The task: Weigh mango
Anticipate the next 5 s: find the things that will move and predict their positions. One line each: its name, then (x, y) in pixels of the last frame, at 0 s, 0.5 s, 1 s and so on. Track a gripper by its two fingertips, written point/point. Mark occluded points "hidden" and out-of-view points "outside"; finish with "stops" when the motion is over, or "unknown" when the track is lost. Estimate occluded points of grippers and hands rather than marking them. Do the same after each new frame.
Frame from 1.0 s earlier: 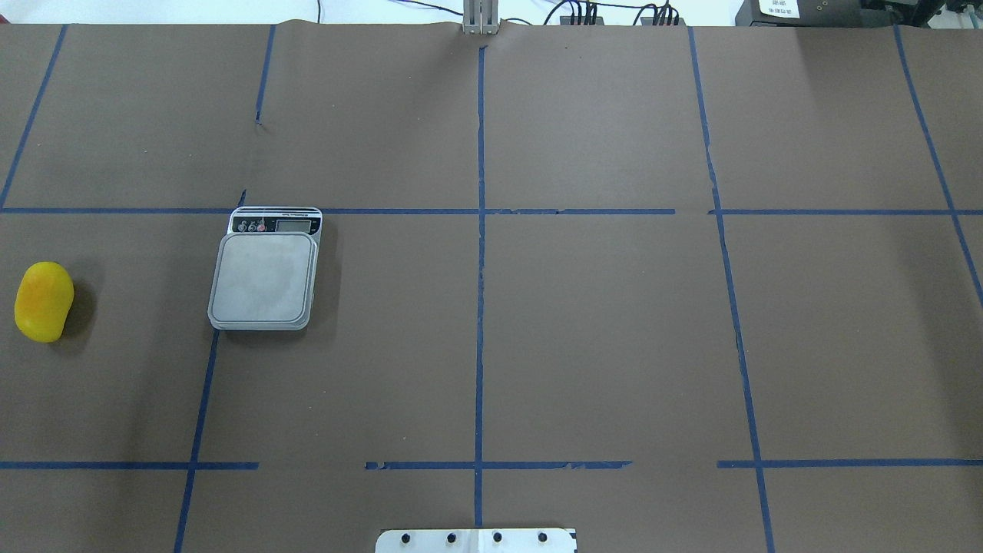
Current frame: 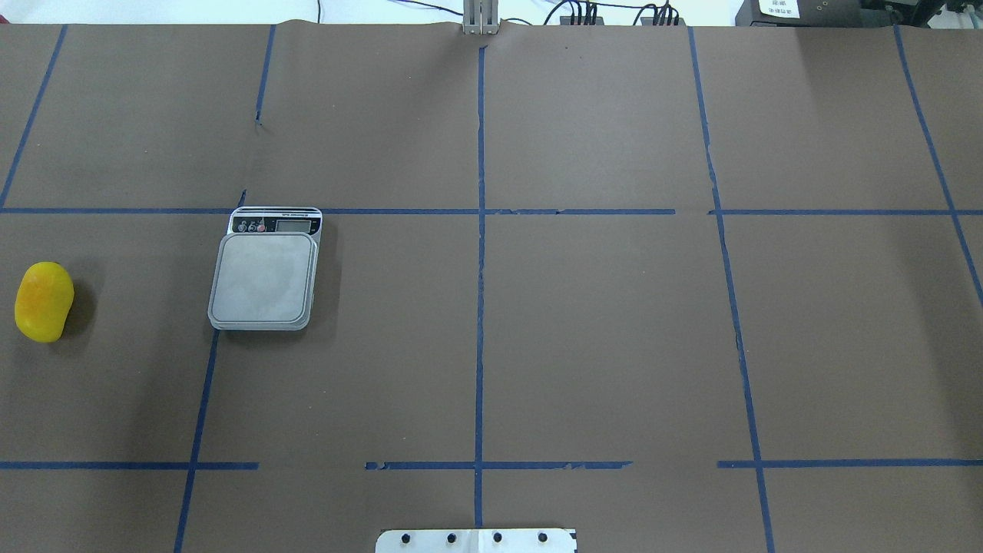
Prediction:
yellow mango: (45, 301) (45, 301) (45, 301) (45, 301) (44, 300) (40, 296) (37, 286) (112, 234) (215, 231) (250, 258) (251, 260)
robot's left gripper: outside outside outside/(51, 272) (21, 294)/(75, 291) (35, 299)/(84, 297) (42, 295)/(76, 294) (40, 286)/(76, 284) (102, 235)/(140, 231) (206, 232)/(243, 226) (238, 259)/(275, 254) (240, 262)/(275, 257)

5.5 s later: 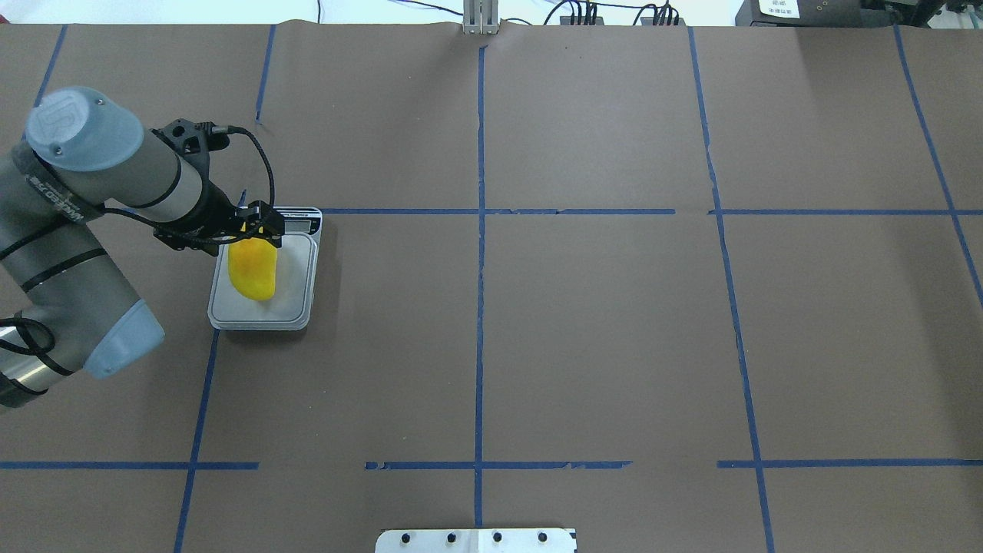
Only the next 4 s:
robot's left gripper: (221, 247)/(276, 239) (145, 215)/(206, 209) outside/(14, 185) outside outside outside stops

